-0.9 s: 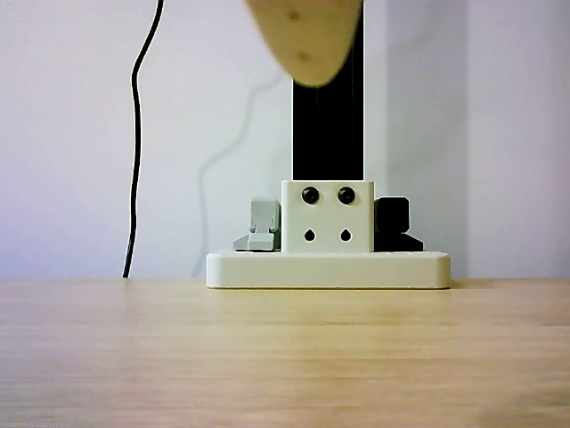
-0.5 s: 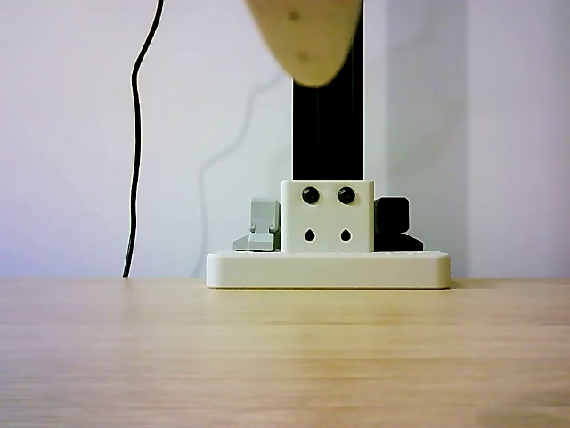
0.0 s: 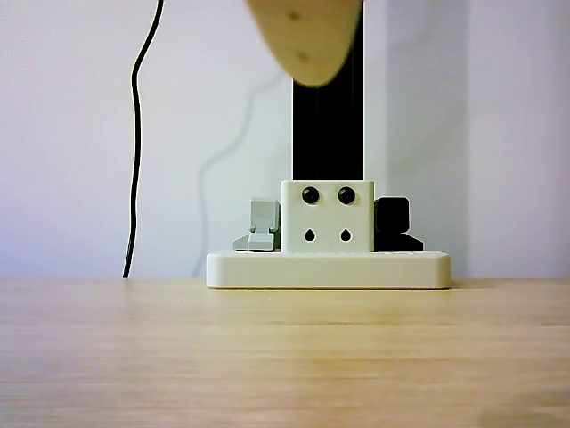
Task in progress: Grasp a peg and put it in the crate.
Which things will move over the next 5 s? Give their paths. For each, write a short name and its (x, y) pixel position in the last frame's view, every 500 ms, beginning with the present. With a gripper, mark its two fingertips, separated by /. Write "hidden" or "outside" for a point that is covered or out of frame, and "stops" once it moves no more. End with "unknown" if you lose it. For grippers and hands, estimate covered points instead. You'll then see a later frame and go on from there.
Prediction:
blue clothes peg: hidden hidden hidden hidden (287, 309) (340, 308) (332, 307) (315, 306) (316, 307) (323, 291) (329, 182)
robot gripper: (315, 78)/(313, 86) (321, 223)/(321, 237) (306, 214)/(334, 223) (291, 204)/(348, 209) (271, 206)/(357, 208) (258, 265)/(350, 271) (262, 293)/(348, 300) (267, 296)/(348, 302) (286, 309)/(348, 316) (302, 301)/(347, 307) (308, 196)/(346, 202)

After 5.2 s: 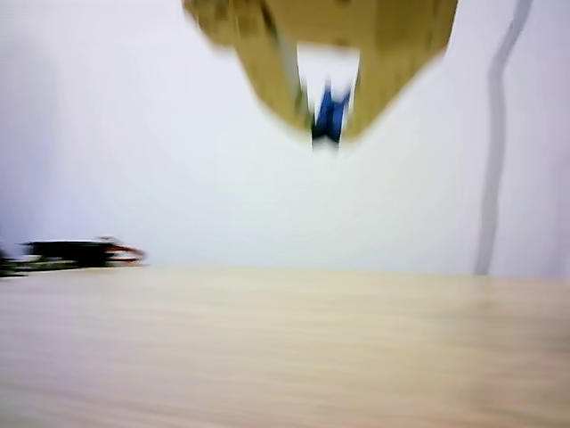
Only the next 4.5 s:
blue clothes peg: (330, 116) hidden (330, 2) (333, 106) (321, 180) (295, 230) (365, 230) hidden hidden hidden
robot gripper: (309, 132)/(346, 138) outside (311, 3)/(353, 12) (306, 120)/(356, 132) (294, 182)/(355, 192) (266, 167)/(355, 180) (329, 134)/(358, 139) outside outside outside

